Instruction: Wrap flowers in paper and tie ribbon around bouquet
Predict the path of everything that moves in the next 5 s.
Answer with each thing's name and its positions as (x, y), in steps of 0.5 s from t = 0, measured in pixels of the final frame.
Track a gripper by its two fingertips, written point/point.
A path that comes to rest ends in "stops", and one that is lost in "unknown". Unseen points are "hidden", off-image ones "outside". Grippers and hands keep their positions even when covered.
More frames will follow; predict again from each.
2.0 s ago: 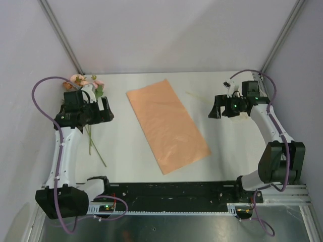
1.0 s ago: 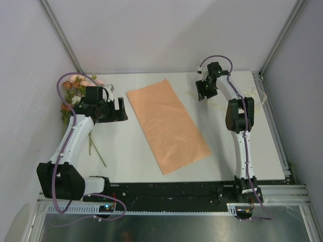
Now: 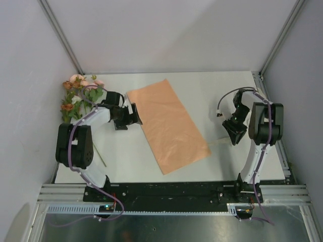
orange and tan wrapping paper: (168, 126) (173, 125) (179, 125) (181, 125) (182, 124) (183, 124) (179, 124) (174, 122) (171, 119) (168, 117) (166, 115)
robot's left gripper: (128, 128)/(142, 124) (141, 119)/(151, 116) (151, 116)/(155, 115) (152, 115)/(156, 114) (153, 114)/(156, 114) (155, 113)/(157, 112) (155, 113)/(157, 112) (155, 113)/(158, 112) (135, 101)/(147, 100) (154, 115)/(161, 133) (179, 133)/(180, 152)
robot's right gripper: (233, 144)/(236, 143) (205, 122)/(212, 122) (187, 121)/(193, 122) (205, 115)/(212, 117) (195, 120)/(196, 120) (199, 118)/(207, 120) (194, 118)/(200, 119) (189, 119)/(189, 119) (194, 108)/(194, 108) (192, 105)/(192, 105) (185, 109)/(185, 109)

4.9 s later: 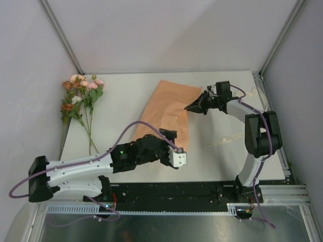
orange and tan wrapping paper: (166, 115) (166, 115) (166, 115) (167, 114) (161, 113) (151, 117) (153, 118) (152, 119) (149, 122) (145, 124) (140, 123)
robot's left gripper: (177, 132)/(178, 151) (184, 140)/(182, 158) (184, 141)/(182, 157) (183, 134)/(184, 144) (178, 125)/(178, 125) (167, 107)/(167, 107) (164, 102)/(164, 102) (162, 98)/(162, 98) (133, 94)/(133, 94) (114, 131)/(114, 131) (108, 148)/(108, 148)
robot's right gripper: (185, 109)/(185, 109) (184, 110)/(184, 110) (184, 111)/(184, 111) (183, 112)/(183, 112) (183, 105)/(187, 116) (189, 110)/(196, 121) (173, 118)/(181, 126) (163, 119)/(170, 120) (175, 122)/(177, 121) (195, 128)/(196, 127) (188, 136)/(195, 132)

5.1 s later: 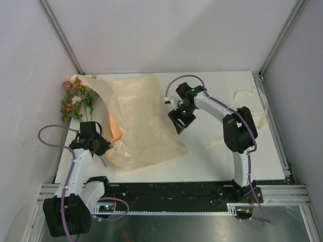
orange and tan wrapping paper: (139, 123) (143, 112) (157, 118) (166, 120) (166, 122) (168, 128) (170, 131) stops
peach flower stem: (84, 104) (84, 104) (84, 104) (84, 104) (84, 104) (84, 104) (84, 104) (85, 104) (86, 104) (95, 97) (109, 76)
pink flower stem: (92, 108) (92, 108) (92, 108) (92, 108) (92, 108) (92, 108) (92, 108) (92, 108) (91, 108) (99, 104) (113, 107)
white flower stem: (85, 126) (85, 126) (85, 126) (85, 126) (85, 126) (85, 126) (85, 126) (85, 127) (84, 128) (84, 117) (89, 121)
robot's left gripper: (109, 148)/(109, 148) (103, 144)/(114, 133) (88, 123)/(103, 117) (89, 116)/(106, 114) (79, 107)/(95, 101) (72, 110)/(87, 102) (73, 116)/(86, 112) (83, 118)/(93, 116) (86, 117)/(92, 116) (100, 111)/(100, 111) (102, 82)/(102, 82)
robot's right gripper: (178, 134)/(185, 128) (166, 138)/(170, 131) (195, 137)/(200, 129) (189, 120)/(197, 111) (159, 119)/(168, 111) (158, 136)/(163, 125) (165, 142)/(166, 130) (168, 135)/(173, 124) (174, 132)/(181, 123) (176, 131)/(183, 124) (184, 124)/(192, 123)

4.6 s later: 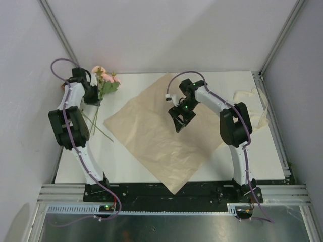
peach flower stem: (98, 94) (113, 70) (166, 87) (171, 96) (176, 103) (175, 104) (175, 105) (176, 102) (178, 98) (177, 100) (171, 105)
pink flower stem: (102, 102) (117, 109) (117, 109) (117, 109) (117, 109) (118, 109) (118, 109) (117, 100) (141, 93) (168, 101) (162, 106)
white flower stem: (84, 113) (90, 124) stops
robot's left gripper: (99, 105)/(99, 105) (111, 80)/(111, 80) (160, 94)/(160, 94) (169, 108)/(175, 107) (128, 97)/(142, 94) (109, 107)/(123, 108) (115, 112)/(120, 113) (116, 107)/(116, 107) (137, 87)/(137, 87) (169, 103)/(169, 103) (158, 112)/(166, 108)
robot's right gripper: (178, 132)/(185, 126) (185, 122)/(193, 121) (188, 108)/(196, 110) (187, 113)/(194, 116) (177, 106)/(185, 107) (174, 105)/(180, 106) (176, 107)/(177, 107) (176, 105)/(176, 105) (181, 97)/(181, 97) (176, 100)/(176, 100) (170, 103)/(177, 104)

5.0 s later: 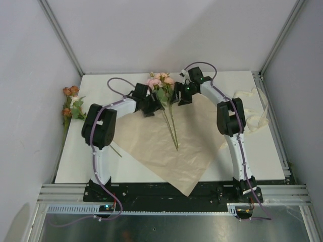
peach flower stem: (170, 105) (169, 105) (168, 104) (168, 103) (168, 104) (169, 107) (169, 110) (169, 111) stops
pink flower stem: (162, 106) (162, 105) (161, 104) (160, 103) (160, 104) (159, 106) (158, 108) (157, 110) stops
white flower stem: (91, 124) (91, 124) (91, 124) (91, 124) (91, 124) (91, 124) (91, 124) (91, 124) (91, 124) (91, 124) (94, 117)
rust-orange flower stem: (67, 114) (67, 114) (67, 114) (67, 114) (67, 114) (67, 114) (67, 114) hidden hidden hidden (73, 106)
robot's left gripper: (154, 114)/(164, 109) (138, 125)/(147, 120) (132, 117)/(137, 114) (152, 102)/(158, 100) (158, 107)/(163, 105) (161, 103)/(161, 103) (158, 102)/(158, 102) (159, 115)/(162, 114) (105, 110)/(117, 102) (86, 128)/(95, 122) (92, 118)/(92, 118)
robot's right gripper: (171, 103)/(179, 105) (183, 124)/(192, 126) (177, 125)/(185, 128) (168, 101)/(173, 103) (166, 106)/(171, 108) (167, 104)/(167, 104) (169, 105)/(169, 105) (168, 116)/(169, 116) (170, 104)/(178, 107) (169, 108)/(178, 108) (171, 105)/(180, 106)

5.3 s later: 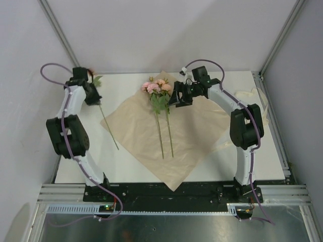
white flower stem: (100, 104) (136, 93) (151, 86) (150, 71) (153, 61) (167, 79) (178, 95) (177, 100) (176, 106) stops
rust-orange flower stem: (84, 88) (130, 67) (148, 57) (135, 49) (127, 113) (127, 113) (127, 113) (127, 113) (127, 113) (121, 108) (112, 92)
robot's left gripper: (99, 104)/(99, 104) (137, 88)/(137, 88) (151, 84)/(151, 84) (151, 78)/(151, 78) (97, 71)/(115, 69) (98, 94)/(114, 91) (104, 98)/(119, 95) (120, 102)/(133, 104) (126, 107)/(134, 109) (124, 106)/(124, 106) (112, 84)/(112, 84)
robot's right gripper: (167, 105)/(175, 107) (154, 99)/(160, 101) (148, 97)/(155, 98) (148, 95)/(148, 95) (156, 89)/(156, 89) (173, 93)/(173, 93) (176, 108)/(176, 108) (174, 111)/(175, 111) (172, 113)/(178, 116) (176, 110)/(184, 113) (180, 102)/(189, 103)

